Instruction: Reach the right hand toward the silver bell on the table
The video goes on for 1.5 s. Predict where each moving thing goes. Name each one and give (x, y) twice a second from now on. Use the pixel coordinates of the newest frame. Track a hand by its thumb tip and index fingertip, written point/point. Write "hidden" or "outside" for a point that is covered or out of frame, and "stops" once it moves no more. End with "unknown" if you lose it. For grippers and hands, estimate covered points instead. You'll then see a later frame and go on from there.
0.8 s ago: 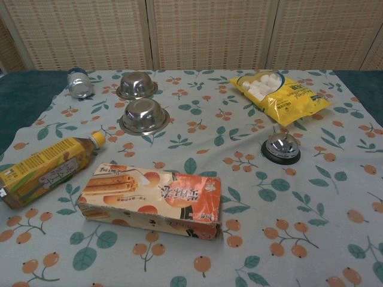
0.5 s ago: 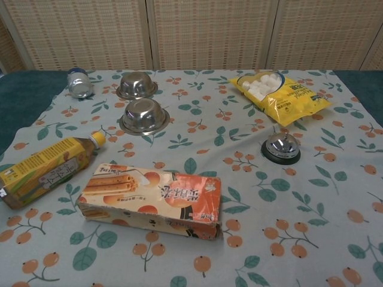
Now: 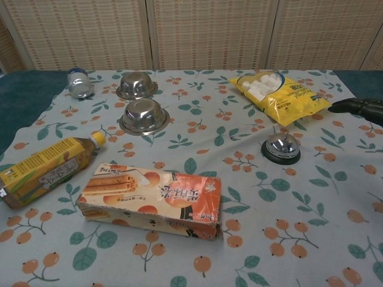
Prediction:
five-fingered robot hand: (378, 122)/(329, 109) (303, 130)/(267, 118) (290, 126)/(256, 113) (279, 123)/(247, 110)

